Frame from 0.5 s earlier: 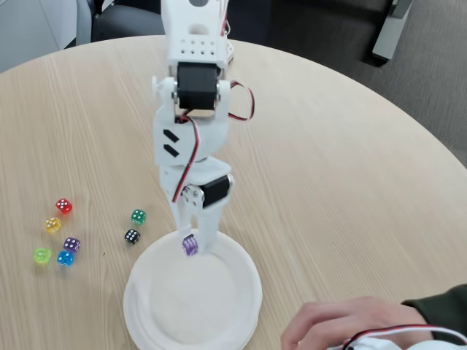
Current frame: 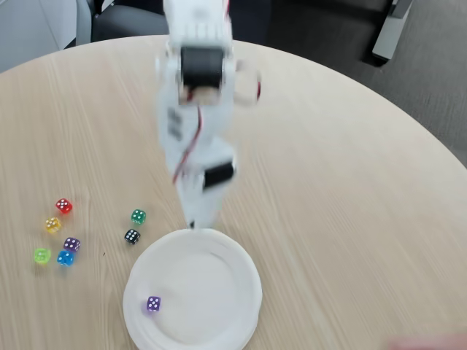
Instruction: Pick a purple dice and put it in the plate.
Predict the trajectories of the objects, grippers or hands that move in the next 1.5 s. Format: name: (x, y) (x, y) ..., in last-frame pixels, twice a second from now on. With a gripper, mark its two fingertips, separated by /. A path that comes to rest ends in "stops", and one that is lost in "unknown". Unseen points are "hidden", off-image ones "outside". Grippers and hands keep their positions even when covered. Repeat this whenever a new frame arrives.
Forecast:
gripper: (201, 237)/(199, 238) (236, 118)/(236, 118) (225, 118)/(225, 118) (221, 123)/(221, 123)

